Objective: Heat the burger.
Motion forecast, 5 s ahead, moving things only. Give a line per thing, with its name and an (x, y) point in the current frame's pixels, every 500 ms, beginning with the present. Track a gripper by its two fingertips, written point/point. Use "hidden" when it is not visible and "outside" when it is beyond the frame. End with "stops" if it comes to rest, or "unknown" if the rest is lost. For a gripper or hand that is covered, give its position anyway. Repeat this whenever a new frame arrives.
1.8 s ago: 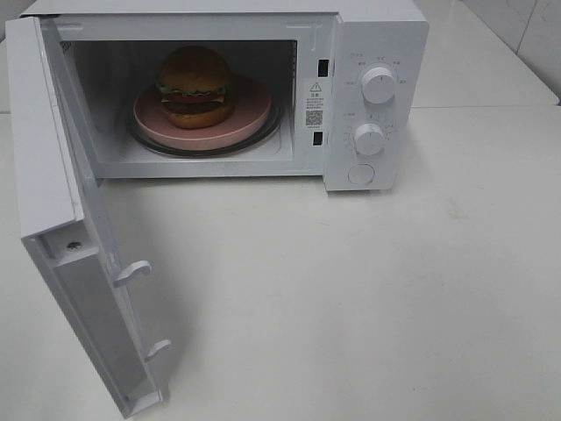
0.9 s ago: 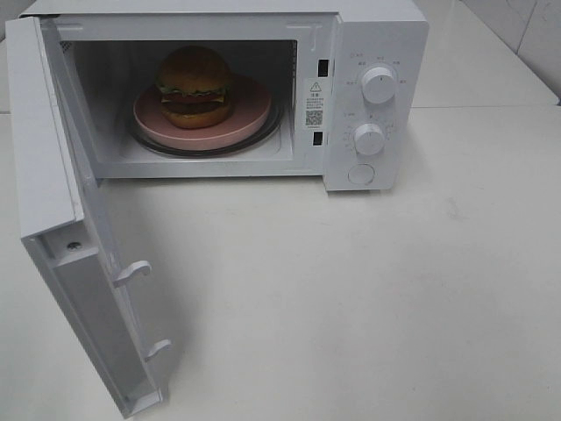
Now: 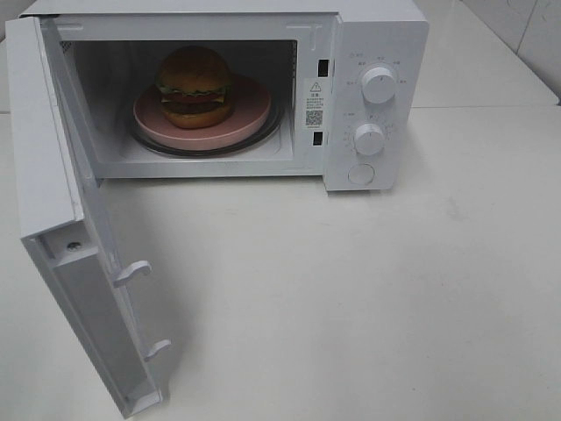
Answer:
white microwave door: (77, 200) (77, 200) (77, 200) (77, 200) (77, 200) (98, 191) (147, 162) (177, 132) (185, 112) stops
left gripper: outside outside outside outside outside outside (96, 149)/(99, 156) (146, 117)/(149, 123) (214, 103)/(217, 109) (250, 94)/(254, 99) (271, 76)/(274, 81)

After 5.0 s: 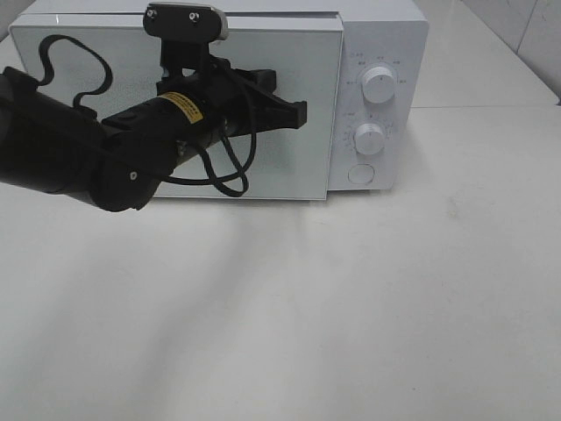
left gripper: (271, 76)/(274, 81) (294, 78)/(298, 82) (304, 107)/(307, 111) (296, 176)/(294, 182) (250, 244)/(245, 251) (125, 212)/(119, 218) outside outside outside outside outside

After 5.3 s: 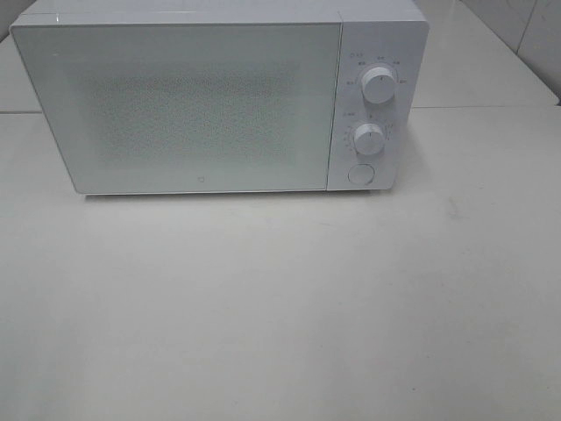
right gripper: outside outside outside outside outside outside outside (507, 125)/(512, 118) (432, 177)/(437, 172) (380, 170)/(386, 166) (381, 157)/(387, 153)

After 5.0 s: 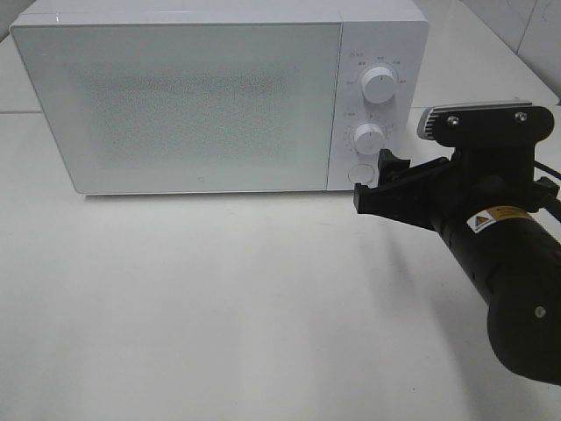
right gripper: (381, 157)/(387, 153) (366, 144)/(373, 141) (342, 139)/(395, 137) (338, 138)/(398, 136) (339, 138)/(395, 137) (339, 139)/(393, 138) (346, 135)/(389, 142) (352, 131)/(385, 146) (360, 127)/(379, 150) (372, 123)/(366, 154) (373, 123)/(365, 154)

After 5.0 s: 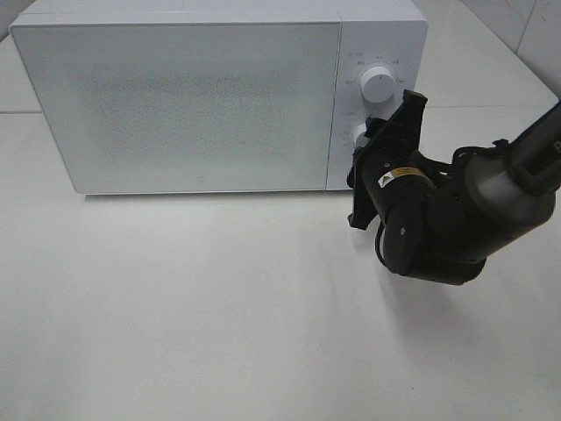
right gripper: (373, 123)/(365, 154) (373, 123)/(366, 154) (367, 116)/(367, 159) (362, 109)/(369, 164) (346, 127)/(359, 164) (312, 183)/(333, 157) (345, 224)/(348, 215) (451, 266)/(450, 255) outside outside outside

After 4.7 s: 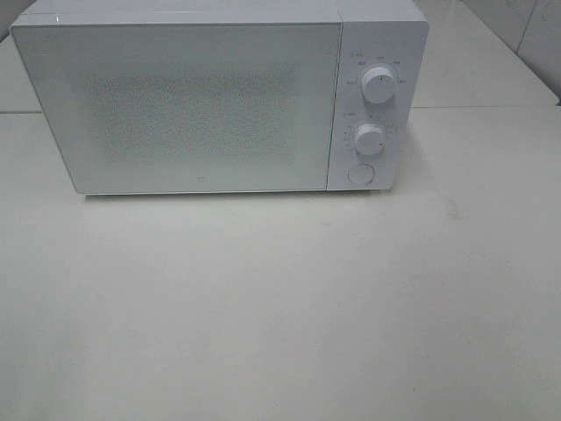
right gripper: outside outside outside outside outside (540, 62)/(545, 53) (504, 84)/(509, 75) (484, 131)/(489, 124) (408, 171)/(414, 165) (405, 176)/(408, 175) (401, 182)/(403, 185)

